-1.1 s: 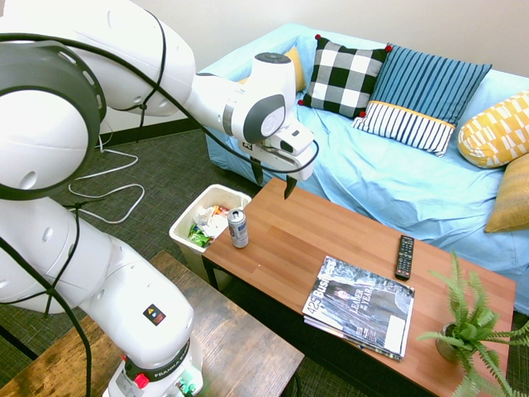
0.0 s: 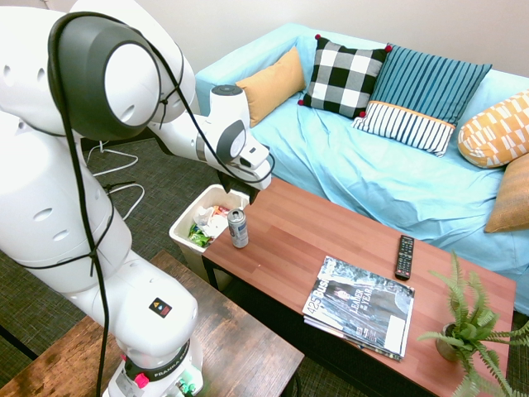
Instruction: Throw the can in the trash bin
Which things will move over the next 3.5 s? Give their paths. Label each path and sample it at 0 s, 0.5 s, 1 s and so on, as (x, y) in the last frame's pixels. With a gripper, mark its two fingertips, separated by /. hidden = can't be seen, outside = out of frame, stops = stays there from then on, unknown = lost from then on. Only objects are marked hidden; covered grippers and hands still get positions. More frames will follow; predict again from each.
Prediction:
silver drink can: (238, 228) (238, 228) (238, 228) (238, 228) (237, 227) (241, 203) (225, 180) (214, 183)
gripper: (254, 202)/(232, 191) (251, 212)/(232, 200) (249, 225)/(231, 213) (247, 231)/(229, 219) (244, 231)/(231, 221) (247, 207)/(238, 202) (225, 180)/(216, 176) (213, 182)/(204, 180)

